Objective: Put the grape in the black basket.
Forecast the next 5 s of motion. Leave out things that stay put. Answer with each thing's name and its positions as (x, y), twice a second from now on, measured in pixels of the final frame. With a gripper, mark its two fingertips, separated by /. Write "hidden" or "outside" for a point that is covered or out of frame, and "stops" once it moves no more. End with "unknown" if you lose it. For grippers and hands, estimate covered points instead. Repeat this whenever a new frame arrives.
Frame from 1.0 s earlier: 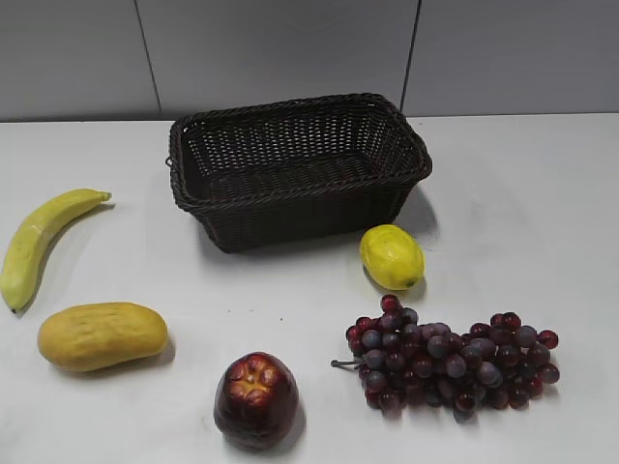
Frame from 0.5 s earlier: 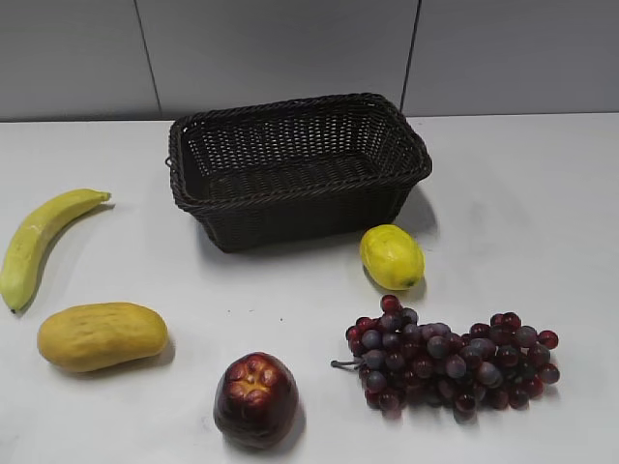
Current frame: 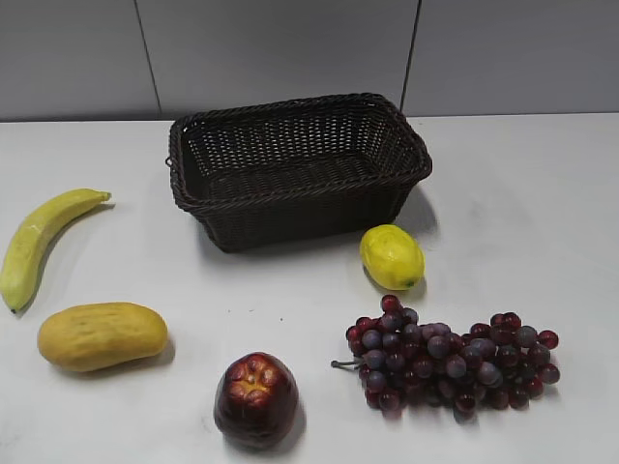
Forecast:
bunch of purple grapes: (450, 360) (450, 360) (450, 360) (450, 361) (461, 336) (475, 210) (388, 55) (318, 114) (301, 159) (311, 169) (311, 169)
robot's right gripper: outside (540, 329)/(552, 267) (458, 370)/(454, 309) (454, 383)/(454, 332) (477, 377)/(474, 352) (518, 192)/(513, 168) (392, 30)/(392, 7) (310, 113)/(310, 96) (305, 168)/(307, 128) (394, 49)/(426, 16) outside

